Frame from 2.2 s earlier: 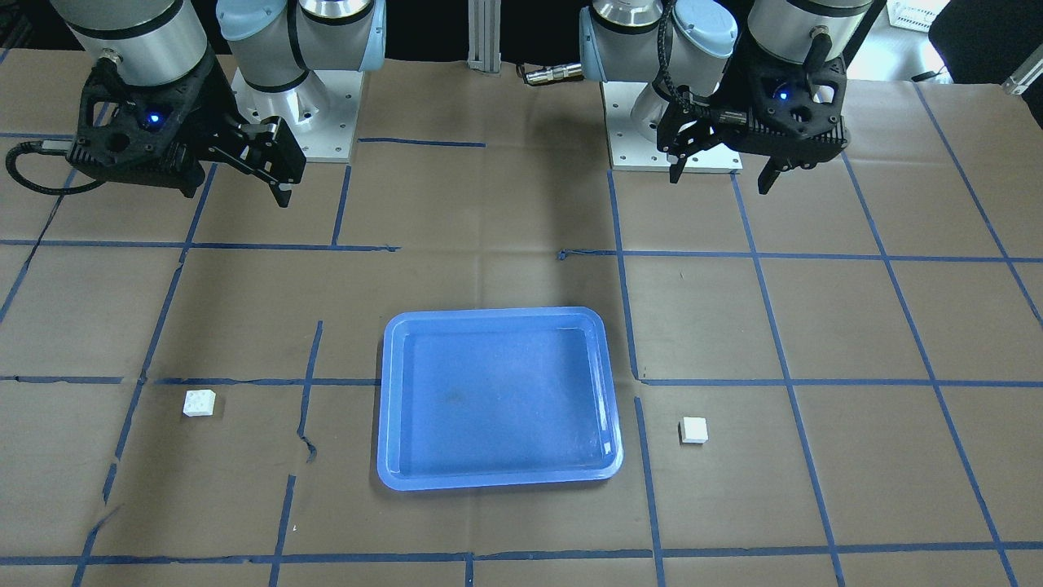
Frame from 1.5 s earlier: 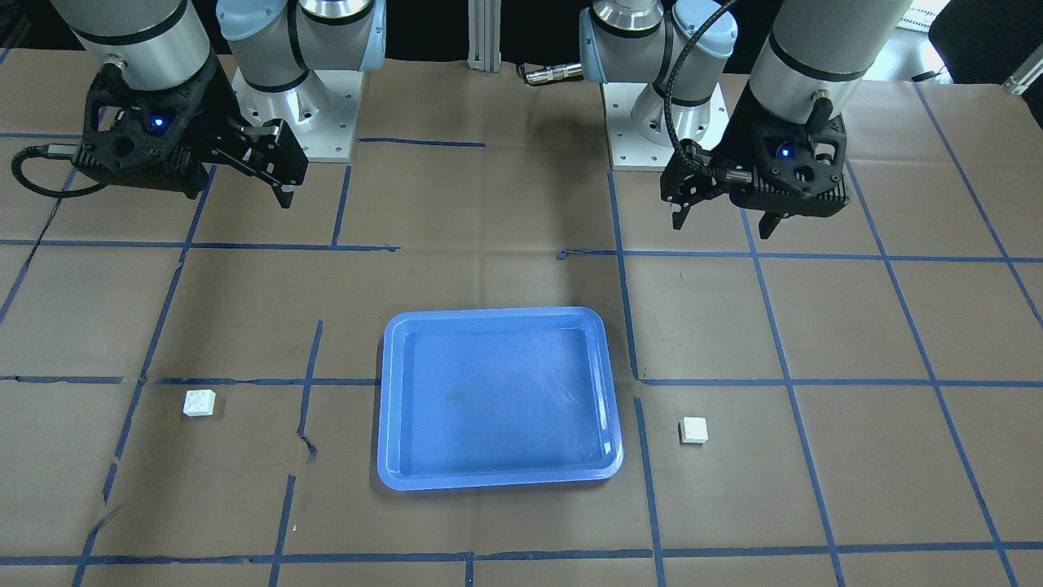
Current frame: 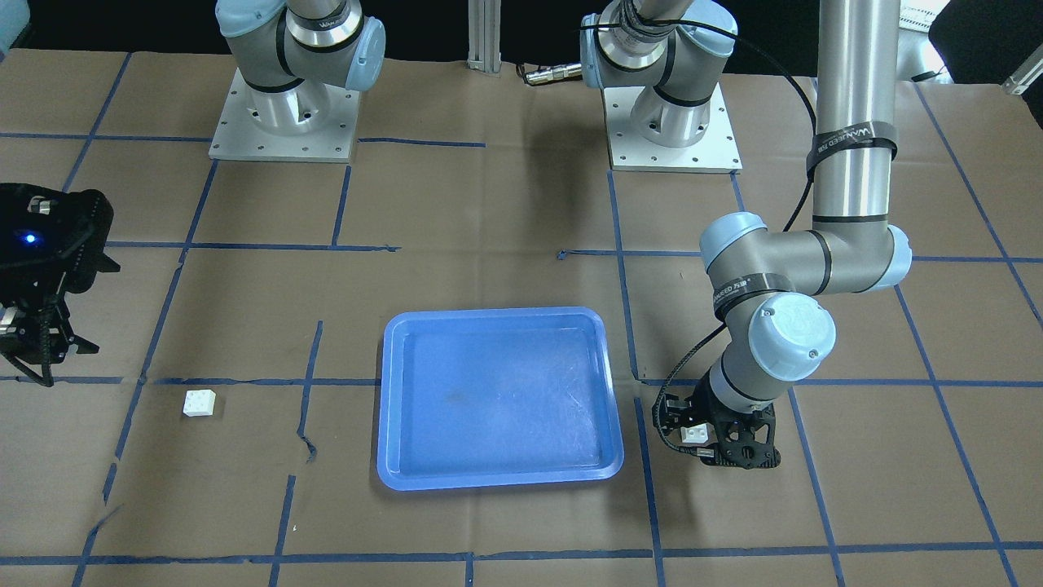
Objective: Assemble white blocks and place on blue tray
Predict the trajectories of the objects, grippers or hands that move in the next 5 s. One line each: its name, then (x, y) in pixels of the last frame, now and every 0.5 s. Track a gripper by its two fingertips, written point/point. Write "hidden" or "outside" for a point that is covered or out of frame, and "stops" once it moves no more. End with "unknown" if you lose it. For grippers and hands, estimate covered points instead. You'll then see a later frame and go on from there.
white block: (199, 403) (199, 403) (199, 403) (199, 403) (199, 403) (198, 404) (194, 406) (210, 402) (240, 392) (360, 384) (427, 382)
white block: (694, 430) hidden hidden hidden hidden (511, 391) stops
robot's left gripper: (721, 431)/(664, 429) (702, 434)/(680, 432) (647, 434)/(625, 423) (543, 411)/(533, 390) (509, 399)/(507, 379) (507, 404)/(505, 378) (513, 401)/(507, 346) (539, 315)/(531, 255) (598, 252)/(566, 193) (705, 249)/(629, 222) (713, 213)/(632, 211)
robot's right gripper: (116, 272)/(94, 346) (149, 318)/(142, 385) (191, 358)/(183, 418) (198, 373)/(190, 430) (203, 377)/(193, 432) (208, 391)/(203, 423) (203, 399)/(199, 421) (190, 396)/(185, 420) (242, 385)/(236, 410) (372, 367)/(369, 392) (458, 373)/(456, 396)

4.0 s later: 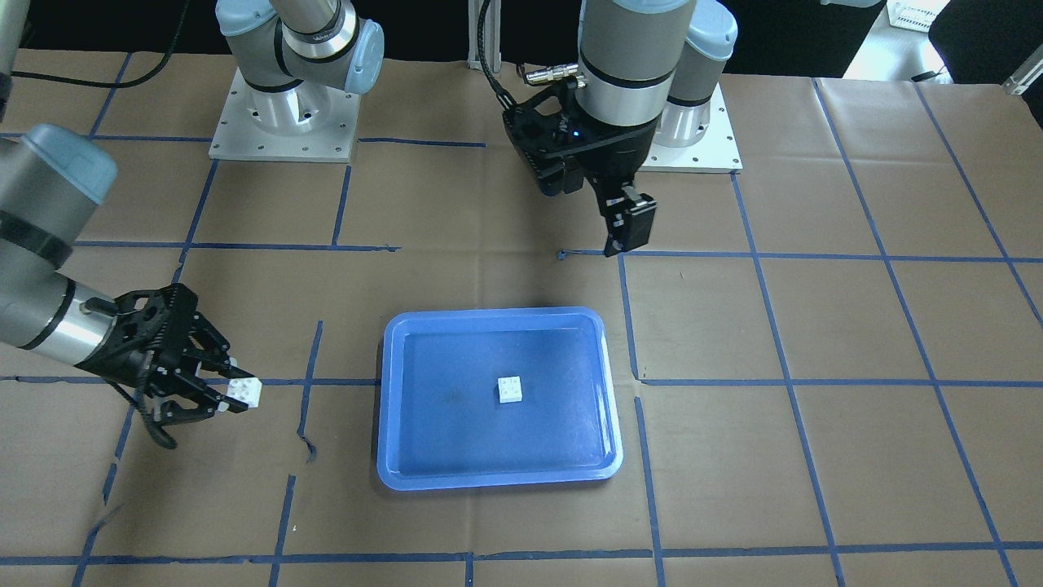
white block: (243, 391) (370, 383) (429, 382) (451, 386) (474, 390) (483, 391) (484, 390) stops
robot's left gripper: (610, 252)/(573, 195) (706, 246)/(629, 222) (712, 212)/(631, 210) (702, 203)/(623, 204) (705, 196)/(626, 198) stops
robot's right gripper: (251, 384)/(245, 408) (381, 368)/(378, 392) (460, 375)/(458, 398) (476, 386)/(475, 408) (487, 382)/(486, 404) (489, 379)/(488, 400) stops

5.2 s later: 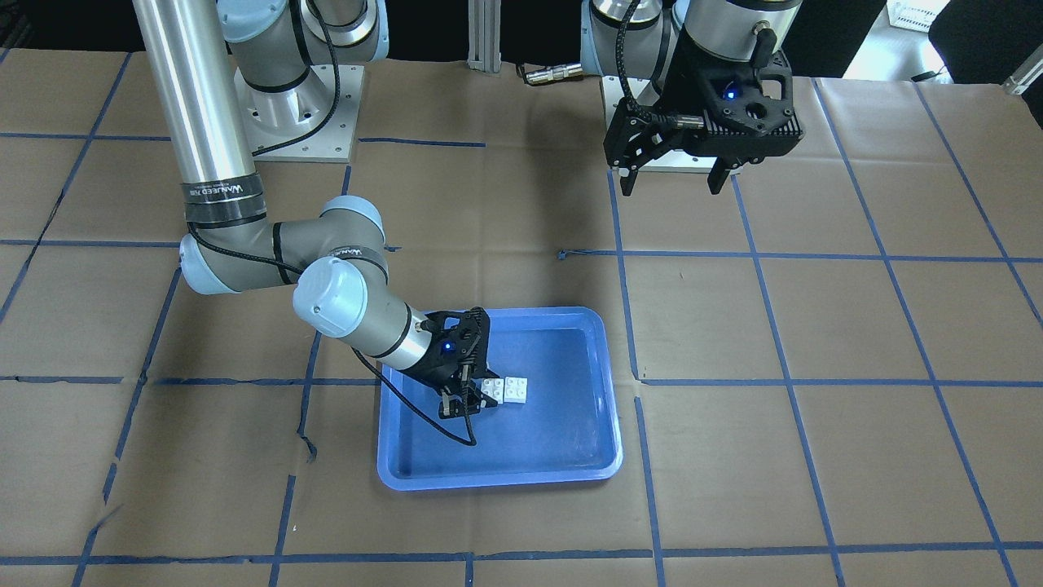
robot's right gripper: (497, 381)/(494, 402) (496, 381)/(494, 402) (496, 380)/(494, 402) (496, 374)/(493, 408) (496, 373)/(492, 407) (497, 370)/(494, 406) (499, 367)/(495, 407) (493, 354)/(482, 411) (438, 334)/(412, 396) (354, 317)/(304, 376) (288, 276)/(207, 304)

